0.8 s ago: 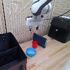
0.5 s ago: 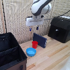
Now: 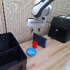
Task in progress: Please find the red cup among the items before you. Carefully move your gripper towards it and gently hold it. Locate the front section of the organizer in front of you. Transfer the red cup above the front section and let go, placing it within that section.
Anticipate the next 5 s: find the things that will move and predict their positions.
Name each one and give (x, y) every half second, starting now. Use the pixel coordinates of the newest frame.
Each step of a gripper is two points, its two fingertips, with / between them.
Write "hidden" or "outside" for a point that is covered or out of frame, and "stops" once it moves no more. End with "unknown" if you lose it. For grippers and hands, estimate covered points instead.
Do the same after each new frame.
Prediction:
red cup: (35, 45) (35, 45) (35, 45) (35, 45) (35, 45) (35, 45) (35, 43) (35, 36) (35, 30) (32, 28) (26, 29)
dark blue notebook: (40, 40) (40, 40) (40, 40) (40, 40) (43, 41) (44, 42) stops
gripper: (39, 31)/(33, 31) (41, 34)/(34, 34) (41, 39)/(35, 39) (41, 44)/(35, 44) (41, 47)/(36, 46) (39, 46)/(37, 46) (38, 44)/(38, 44) (39, 36)/(39, 36) (39, 30)/(39, 30) (36, 28)/(36, 28) (30, 29)/(30, 29)

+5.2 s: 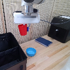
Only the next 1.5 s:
red cup: (23, 30) (16, 40) (9, 50) (5, 56)
gripper: (27, 30)/(27, 30) (20, 34)/(20, 34) (12, 47)/(11, 47) (11, 53)/(9, 53)

